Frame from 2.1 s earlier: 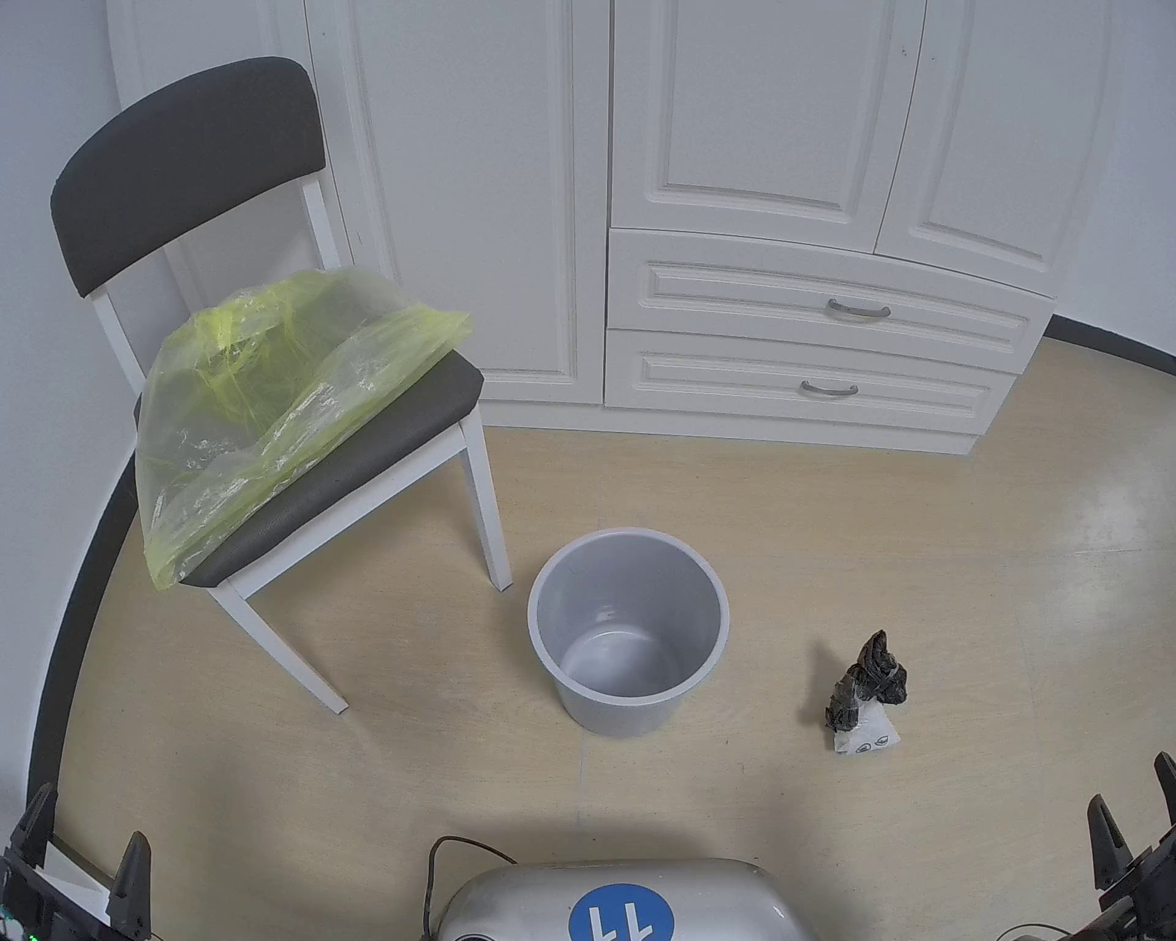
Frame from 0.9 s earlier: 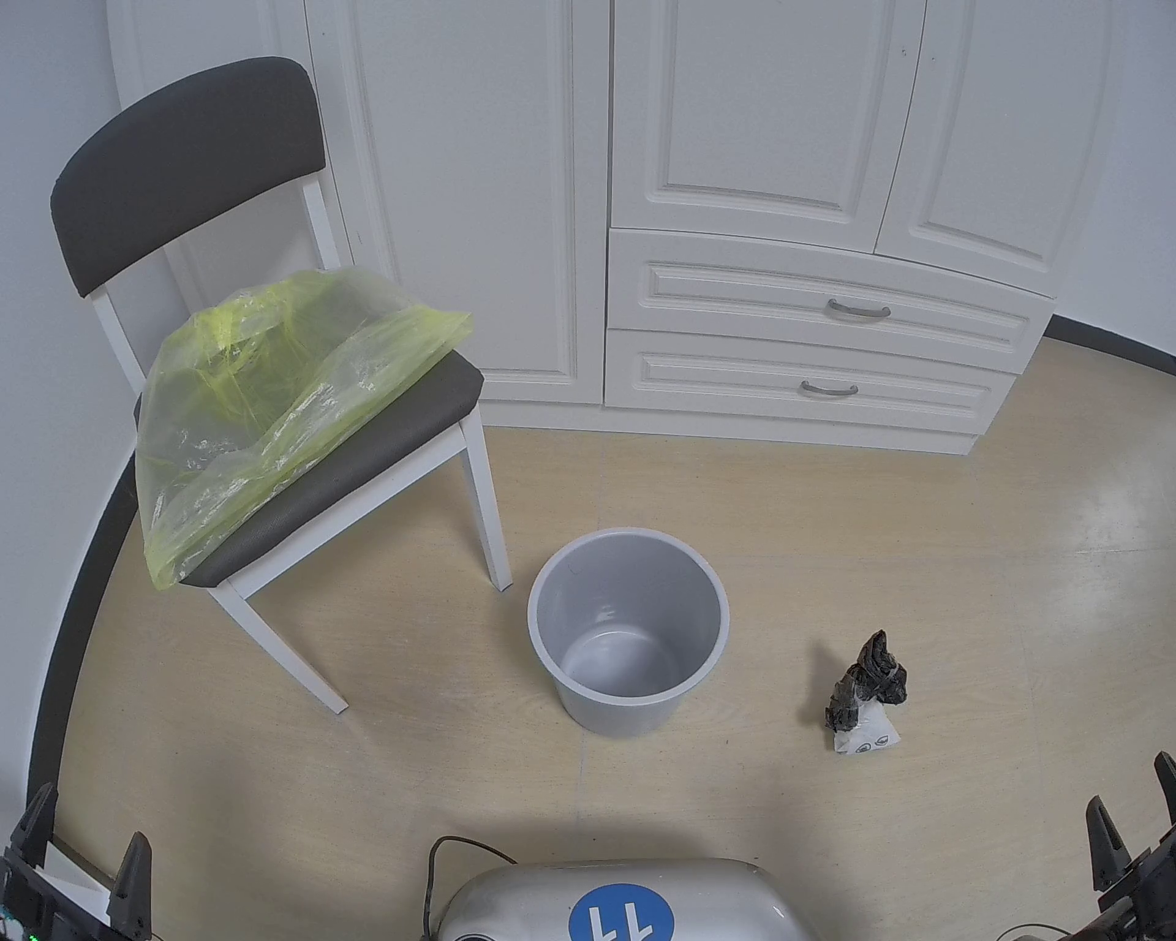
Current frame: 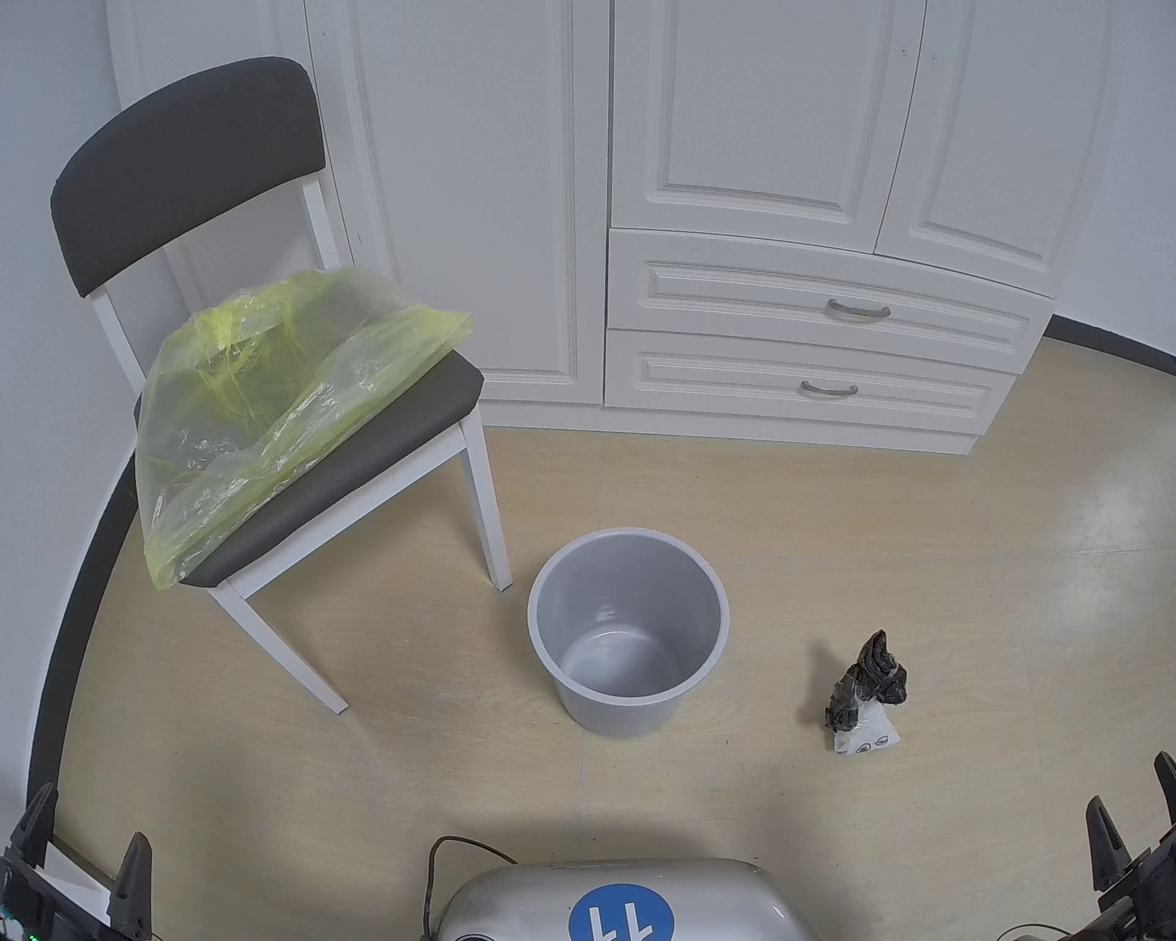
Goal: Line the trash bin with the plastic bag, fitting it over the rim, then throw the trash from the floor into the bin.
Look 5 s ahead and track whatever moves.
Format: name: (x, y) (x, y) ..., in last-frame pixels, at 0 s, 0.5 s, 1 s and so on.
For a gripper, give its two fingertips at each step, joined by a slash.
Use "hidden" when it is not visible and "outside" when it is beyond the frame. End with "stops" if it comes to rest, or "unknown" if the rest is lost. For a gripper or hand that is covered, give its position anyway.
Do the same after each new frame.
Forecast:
robot's left gripper: (54, 789)/(140, 835) (54, 789)/(139, 834) (56, 789)/(143, 837) (54, 786)/(141, 835) outside/(26, 785) outside/(1, 774) outside outside/(76, 604) (26, 562)/(113, 618) (81, 516)/(166, 564) (115, 526)/(193, 571)
robot's right gripper: (1095, 801)/(1158, 758) (1095, 801)/(1158, 758) (1096, 800)/(1158, 758) (1094, 802)/(1157, 758) (1128, 775)/outside (1146, 772)/outside outside (1135, 472)/outside (1044, 539)/(1100, 522) (1003, 574)/(1063, 549) (980, 572)/(1044, 549)

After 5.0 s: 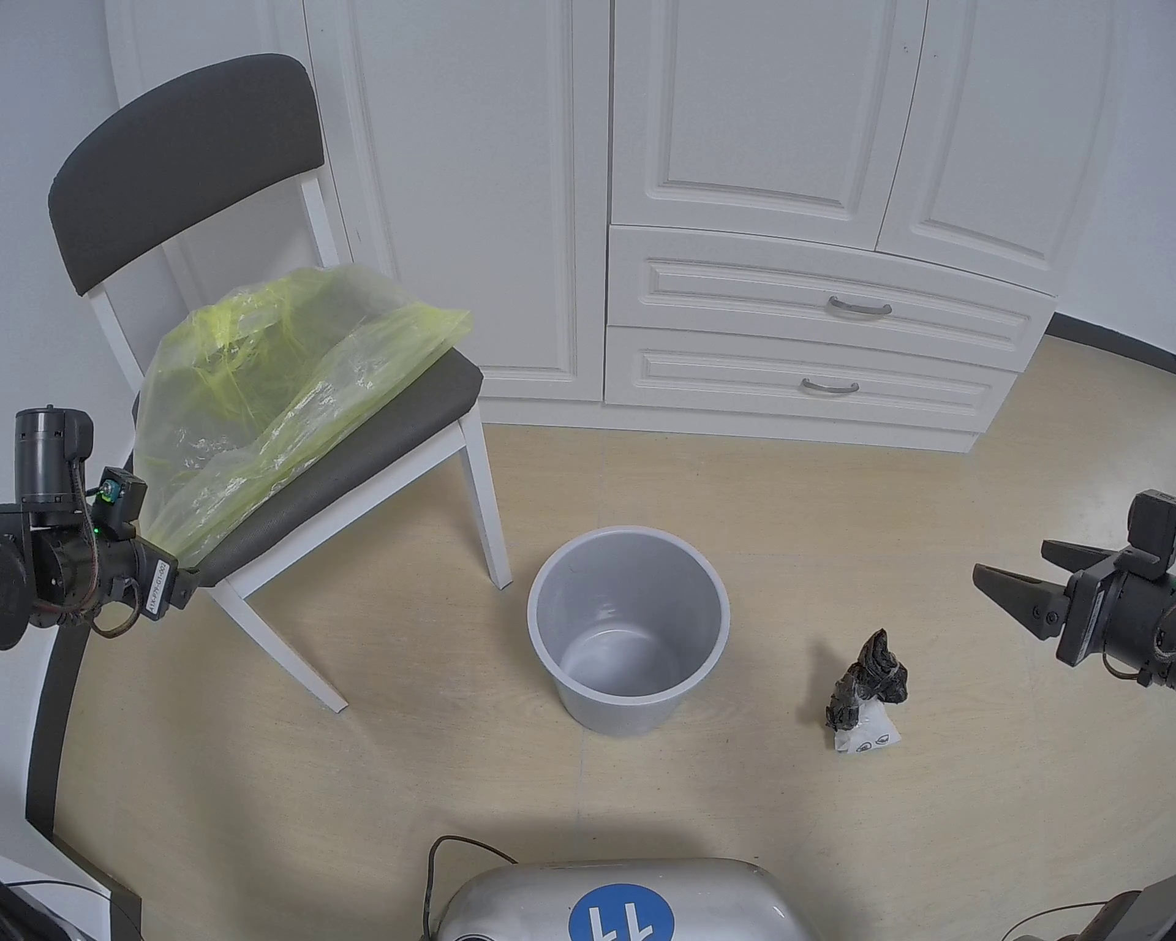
yellow plastic bag: (279, 390) (277, 388) (283, 380) (286, 376) (290, 371) stops
robot's left gripper: (115, 526)/(193, 571) (111, 516)/(183, 558) (112, 464)/(183, 499) (122, 434)/(196, 469) (130, 445)/(204, 480) (131, 426)/(205, 458) (134, 416)/(210, 448) (122, 400)/(200, 433) (123, 400)/(183, 428) (146, 402)/(150, 403) (156, 411)/(161, 411)

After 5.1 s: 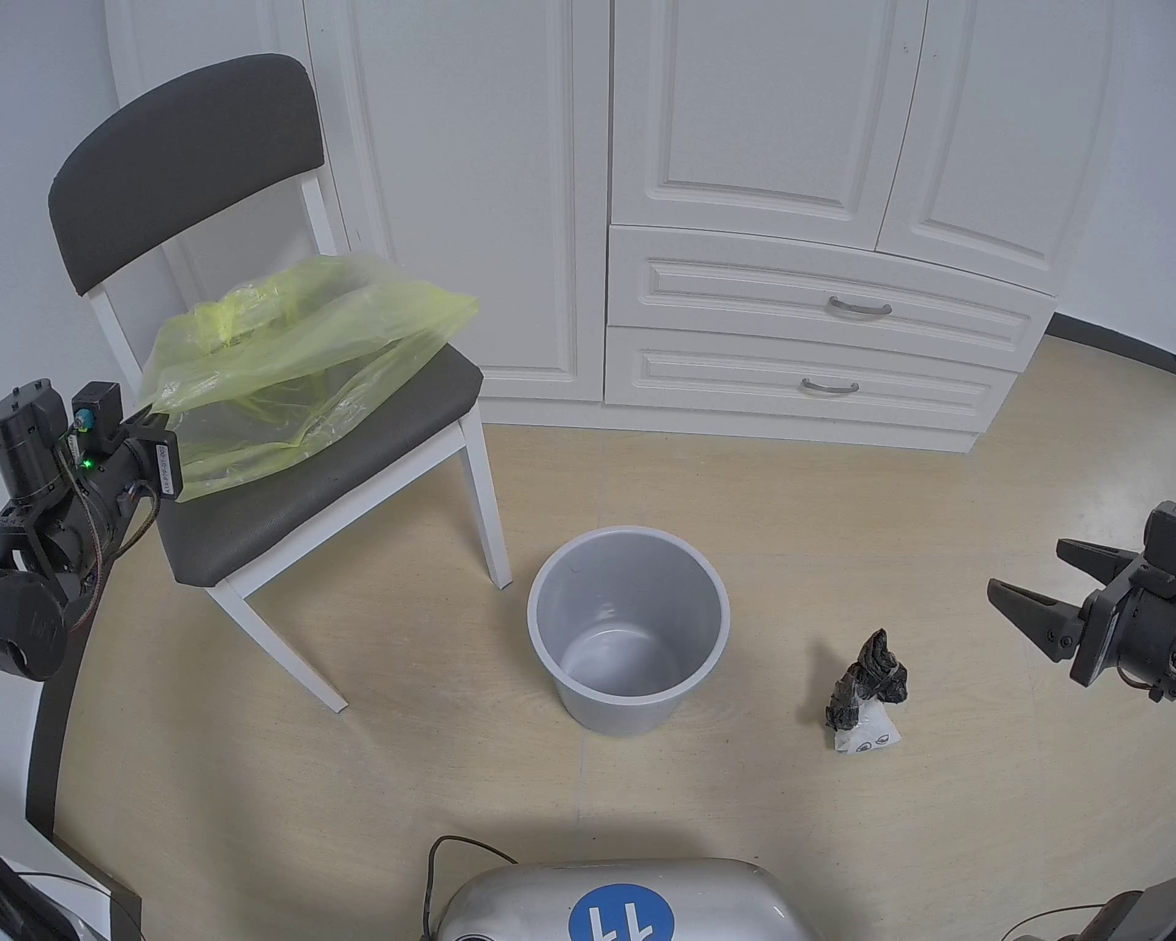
yellow plastic bag: (288, 364) (332, 364) (373, 373) (413, 382) (418, 383) (428, 429) (428, 497) (435, 573) (436, 632) (412, 620) (402, 612)
robot's left gripper: (158, 409)/(162, 410) (234, 353)/(239, 352) (284, 263)/(290, 260) (306, 206)/(311, 202) (271, 159)/(276, 154) (274, 171)/(279, 166) (273, 193)/(277, 189) (183, 323)/(180, 327) (147, 314)/(143, 318) (119, 286)/(114, 289) (99, 249)/(93, 251)
robot's right gripper: (995, 586)/(1060, 548) (922, 647)/(990, 590) (829, 661)/(912, 613) (726, 603)/(809, 616) (693, 562)/(776, 595) (726, 499)/(798, 546) (707, 568)/(786, 599) (742, 610)/(820, 627) (756, 633)/(835, 635) (760, 724)/(837, 695) (771, 715)/(848, 685)

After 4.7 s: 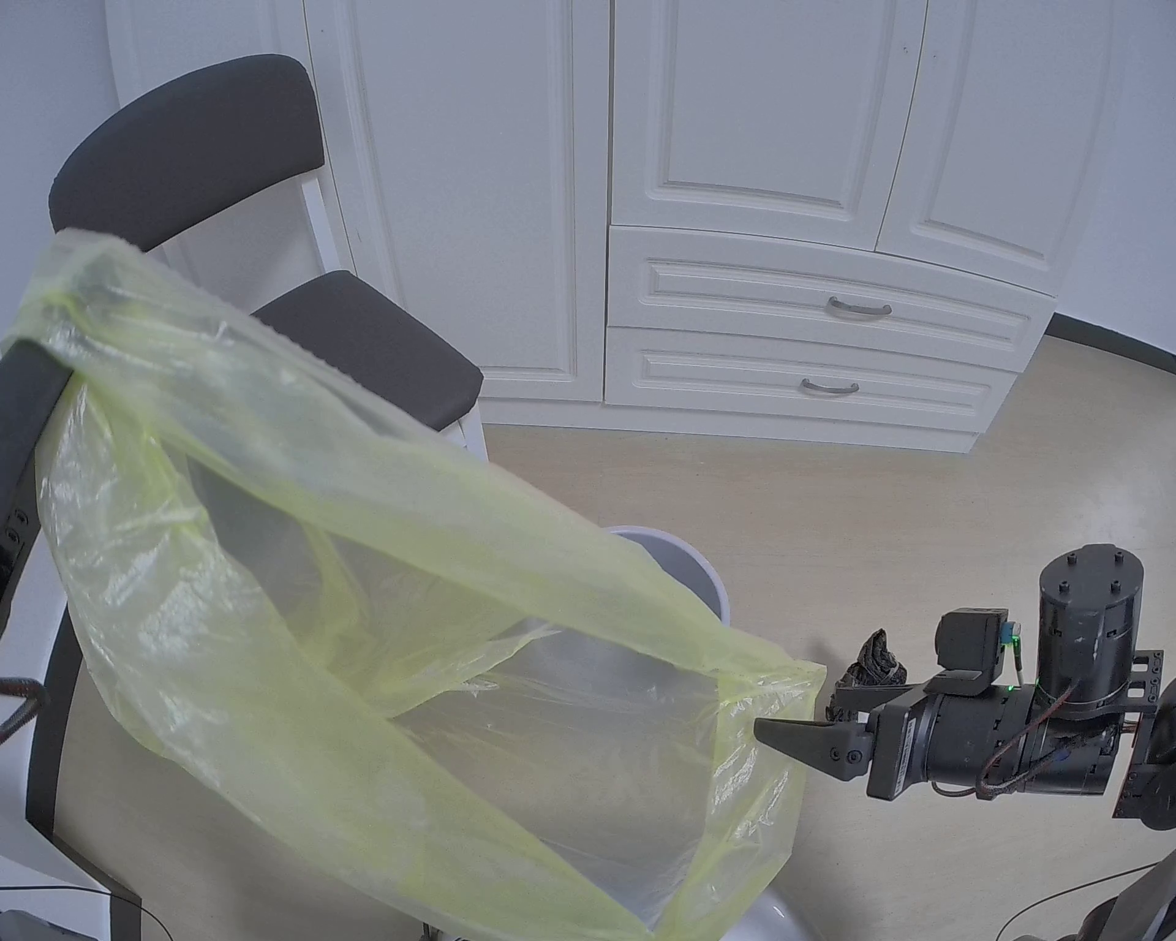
yellow plastic bag: (402, 616) (401, 610) (395, 603) (389, 614) (377, 630) (381, 636) (394, 643) (446, 650) (498, 658) (588, 637) (652, 619)
robot's left gripper: (110, 266)/(105, 268) (94, 251)/(88, 253) (91, 259)/(84, 262) (90, 259)/(83, 261) (88, 258)/(81, 261) (91, 265)/(84, 268) (89, 266)/(82, 269) (86, 268)/(79, 271) (235, 387)/(234, 393) (408, 510)/(413, 515) (379, 554)/(384, 558)
robot's right gripper: (762, 726)/(839, 696) (768, 700)/(844, 675) (747, 658)/(820, 644) (721, 691)/(798, 672) (698, 707)/(778, 683) (713, 706)/(792, 680) (732, 712)/(810, 678) (771, 694)/(775, 692) (802, 652)/(806, 650) (873, 511)/(877, 512) (877, 469)/(881, 471)

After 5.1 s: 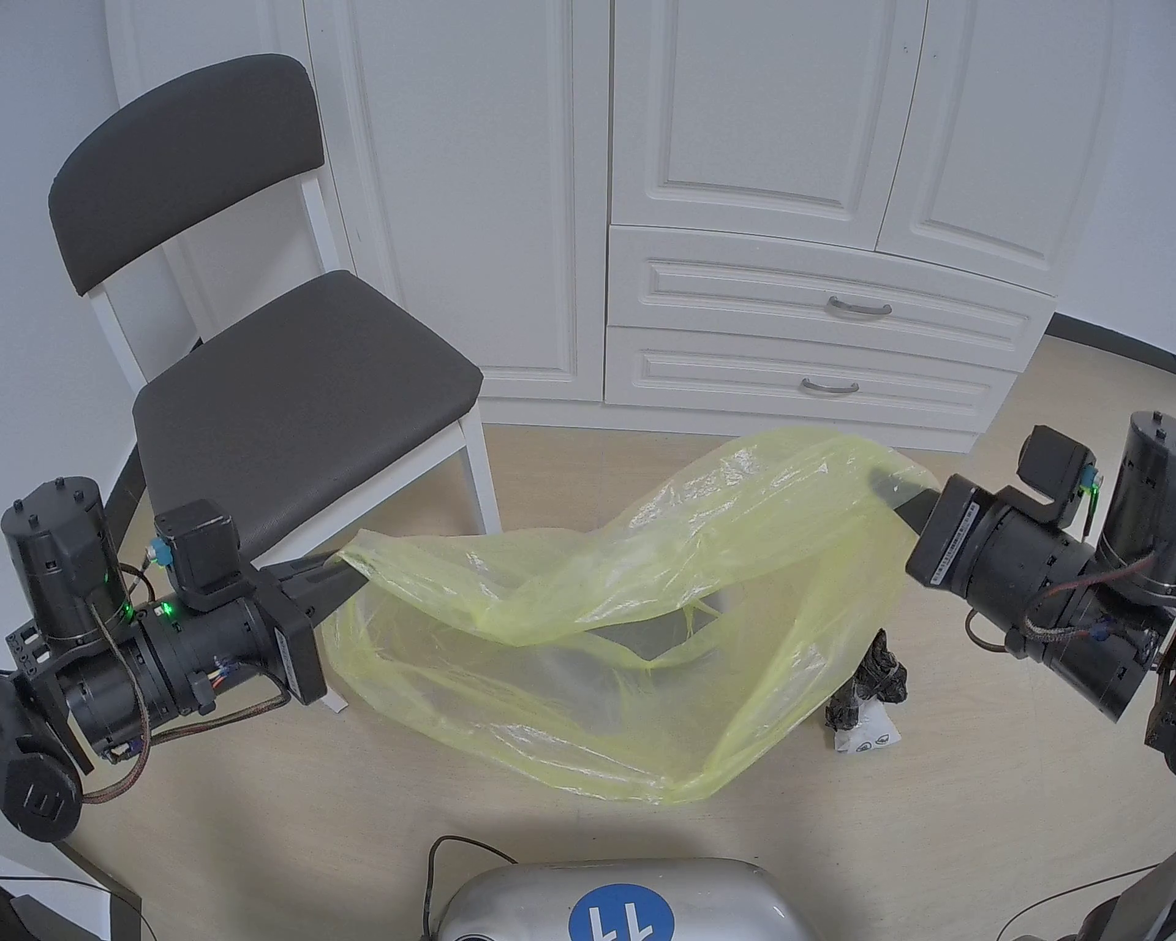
yellow plastic bag: (645, 619) (596, 617) (577, 629) (578, 640) (579, 650) (582, 647) (590, 640) (634, 619) (630, 630) (630, 637) (629, 645)
robot's left gripper: (368, 553)/(373, 556) (294, 495)/(299, 497) (279, 486)/(284, 489) (291, 519)/(296, 522) (285, 522)/(290, 525) (325, 503)/(330, 507) (366, 456)/(372, 460) (440, 477)/(446, 481) (575, 534)/(581, 539) (616, 554)/(622, 558) (621, 473)/(628, 475)
robot's right gripper: (874, 478)/(879, 480) (870, 559)/(875, 558) (878, 623)/(884, 621) (888, 647)/(893, 645) (890, 644)/(895, 641) (883, 630)/(888, 628) (869, 611)/(874, 609) (841, 538)/(846, 537) (768, 579)/(774, 578) (708, 570)/(715, 568) (702, 608)/(708, 607)

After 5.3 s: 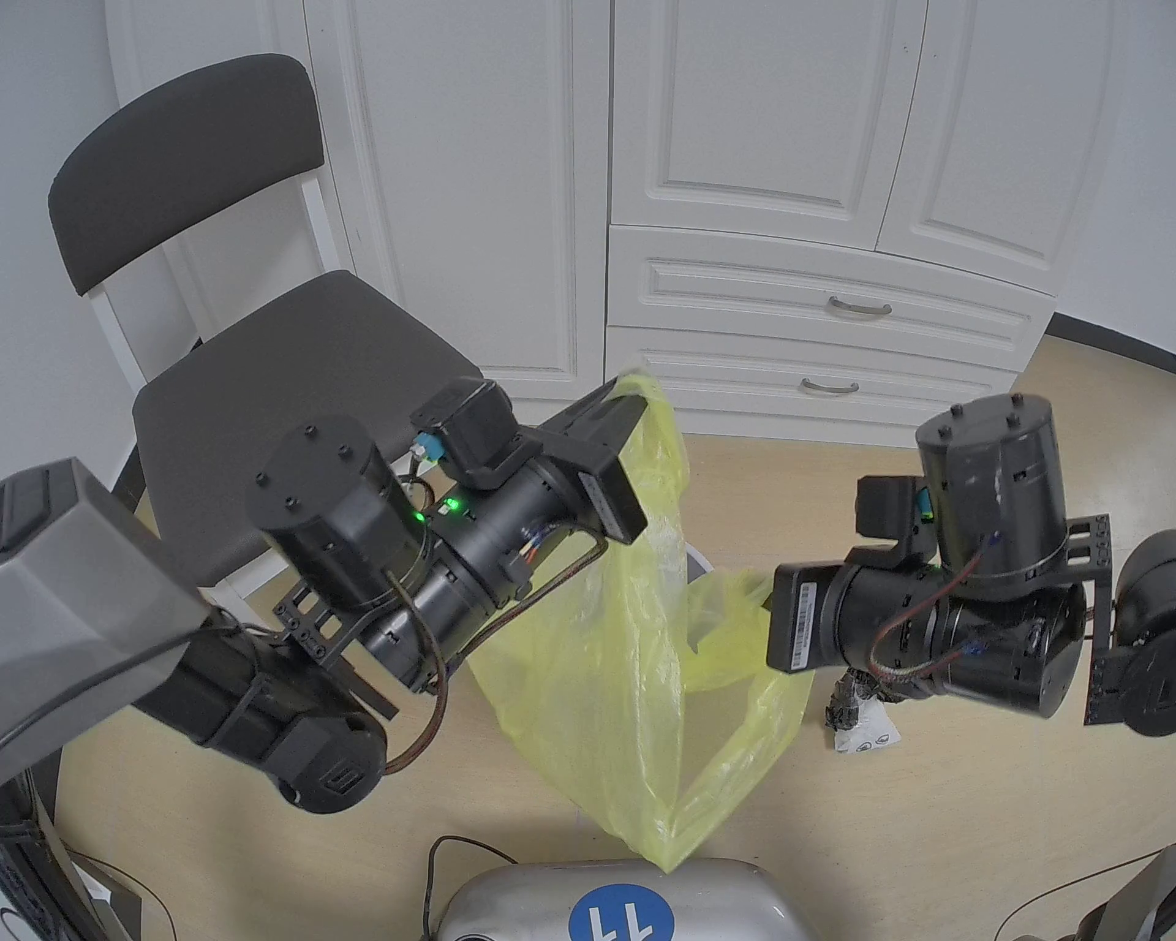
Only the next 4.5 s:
yellow plastic bag: (628, 649) (628, 630) (628, 612) (627, 603) (635, 621) (643, 638) (643, 640) (636, 637) (627, 622) (623, 618)
robot's left gripper: (638, 378)/(645, 378) (655, 388)/(661, 389) (668, 418)/(674, 419) (666, 430)/(672, 431) (690, 471)/(695, 472) (688, 497)/(693, 498) (676, 516)/(681, 516) (637, 506)/(641, 505) (585, 477)/(589, 476) (577, 484)/(581, 483)
robot's right gripper: (751, 588)/(757, 587) (727, 508)/(732, 509) (699, 538)/(705, 538) (686, 579)/(691, 579) (686, 608)/(691, 608) (694, 618)/(698, 619) (698, 607)/(703, 608) (703, 576)/(707, 577) (688, 538)/(692, 539) (690, 552)/(692, 554)

